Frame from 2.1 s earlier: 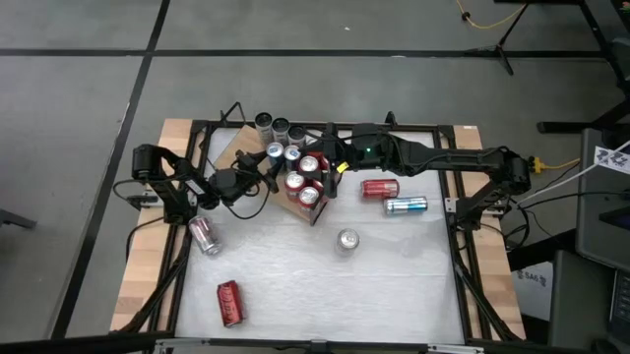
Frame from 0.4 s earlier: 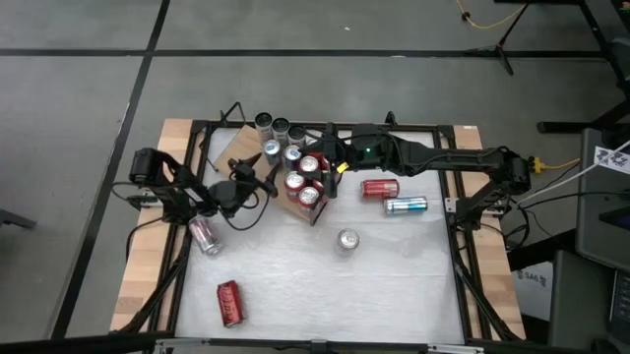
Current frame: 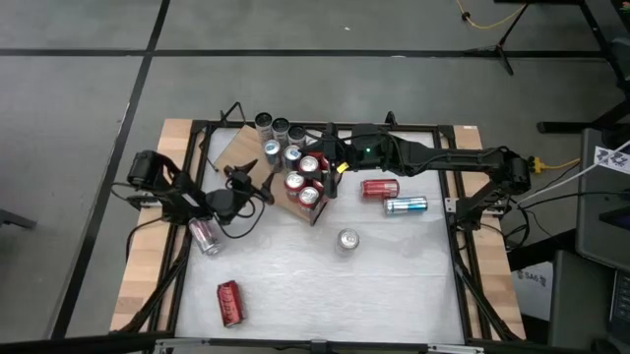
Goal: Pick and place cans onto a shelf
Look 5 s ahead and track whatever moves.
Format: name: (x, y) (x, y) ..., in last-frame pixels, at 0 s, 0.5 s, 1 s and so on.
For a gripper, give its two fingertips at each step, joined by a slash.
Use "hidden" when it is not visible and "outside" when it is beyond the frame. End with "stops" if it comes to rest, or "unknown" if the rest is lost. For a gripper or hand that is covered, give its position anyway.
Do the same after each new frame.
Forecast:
robot's left gripper: (259, 160)/(276, 171) (247, 157)/(264, 164) (260, 151)/(276, 160) (260, 154)/(275, 163) (267, 166)/(281, 179) (274, 176)/(285, 192) stops
robot's right gripper: (297, 172)/(299, 151) (297, 172)/(299, 152) (298, 173)/(299, 152) (299, 175)/(301, 155) (325, 175)/(327, 155) (383, 194)/(389, 178) (408, 212)/(414, 195) (424, 215)/(430, 199) (423, 215)/(428, 199) (420, 215)/(423, 199) (419, 215)/(422, 198)

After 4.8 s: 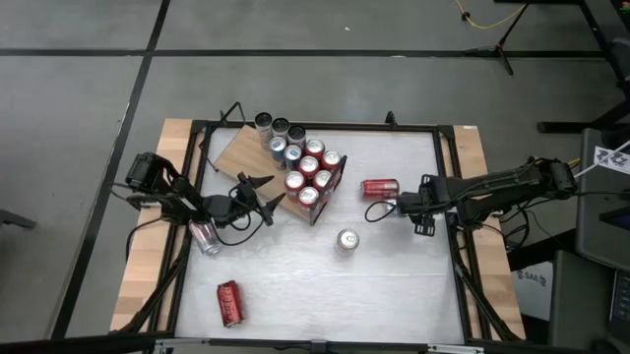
blue and silver slim can: (406, 206) (406, 206) (406, 206) (405, 204) (404, 205) (404, 211) (403, 217) (400, 223) (395, 230) (394, 245) (388, 256)
robot's right gripper: (420, 215)/(423, 198) (414, 211)/(416, 194) (414, 211)/(417, 195) (414, 211)/(415, 195) (410, 212)/(411, 196) (409, 213)/(409, 200) (407, 222)/(408, 209) (400, 232)/(402, 221) (397, 237)/(400, 227) (401, 255)/(404, 244) (391, 264)/(394, 251)

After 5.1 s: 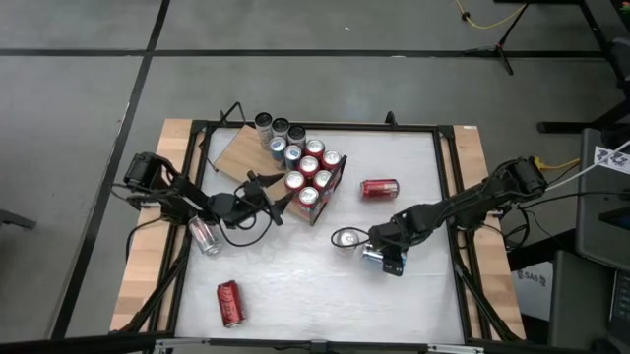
blue and silver slim can: (384, 256) (372, 250) (365, 250) (362, 260) (353, 270) (349, 274) stops
silver can: (346, 243) (336, 242) (330, 242) stops
robot's left gripper: (286, 175)/(297, 191) (277, 168)/(287, 186) (276, 185)/(283, 206) (282, 215)/(283, 237) (303, 236)/(306, 260) (310, 244)/(315, 265) stops
robot's right gripper: (386, 263)/(388, 249) (367, 256)/(369, 242) (367, 259)/(370, 245) (366, 273)/(368, 259) (353, 285)/(355, 271) (351, 285)/(354, 272) (351, 284)/(355, 271) (350, 282)/(354, 269) (348, 284)/(354, 265) (349, 284)/(356, 265) (366, 290)/(372, 270)

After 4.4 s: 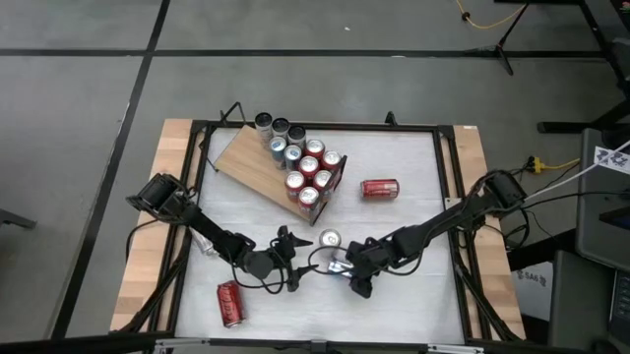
blue and silver slim can: (348, 272) (347, 277) (346, 281) (345, 285) (343, 293) (341, 300) (340, 300) (339, 300) (339, 301) (338, 302) (338, 308)
robot's left gripper: (314, 244)/(319, 265) (316, 244)/(320, 265) (314, 242)/(320, 262) (314, 246)/(319, 265) (313, 250)/(317, 269) (304, 272)/(305, 290) (310, 271)/(311, 291) (308, 275)/(312, 293) (306, 275)/(313, 291) (307, 282)/(314, 298) (309, 284)/(316, 298)
robot's right gripper: (349, 284)/(355, 265) (360, 282)/(366, 262) (380, 294)/(390, 274) (375, 293)/(386, 274) (367, 300)/(377, 282) (363, 297)/(374, 280) (362, 297)/(373, 280) (362, 298)/(374, 281) (362, 299)/(373, 282) (361, 300)/(372, 283) (359, 306)/(369, 289)

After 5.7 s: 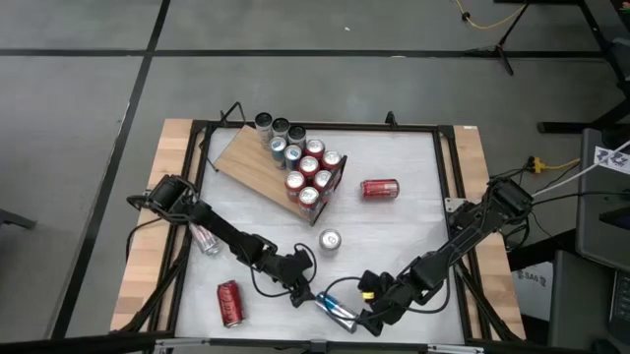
blue and silver slim can: (337, 312) (337, 312) (335, 309) (334, 302) (333, 296) (323, 270) (321, 268) (314, 273) (307, 280) (300, 287) (297, 290)
robot's left gripper: (310, 280)/(317, 294) (309, 279)/(317, 293) (308, 278)/(314, 291) (308, 275)/(313, 284) (307, 276)/(312, 284) (307, 276)/(312, 285) (304, 282)/(306, 293) (316, 274)/(313, 288) (311, 276)/(302, 297) (302, 272)/(290, 294) (299, 272)/(289, 294)
robot's right gripper: (352, 315)/(361, 297) (349, 314)/(358, 296) (348, 312)/(358, 294) (344, 306)/(354, 288) (342, 303)/(352, 285) (336, 293)/(347, 276) stops

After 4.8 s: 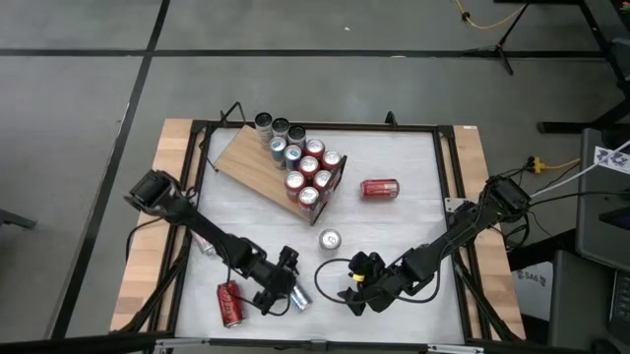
blue and silver slim can: (296, 291) (299, 289) (303, 288) (309, 284) (316, 281) (321, 281) (323, 281) (324, 281) (324, 281) (325, 283) (326, 286)
robot's left gripper: (299, 275)/(287, 296) (299, 271)/(290, 292) (301, 279)/(295, 292) (310, 273)/(308, 287) (317, 272)/(314, 288) (320, 274)/(317, 290) (322, 275)/(320, 291) (323, 275)/(321, 290) (323, 275)/(321, 291) (324, 272)/(321, 292) (315, 272)/(311, 297)
robot's right gripper: (337, 292)/(348, 274) (337, 292)/(348, 274) (332, 297)/(337, 273) (333, 295)/(331, 267) (338, 291)/(331, 264) (342, 294)/(333, 270) stops

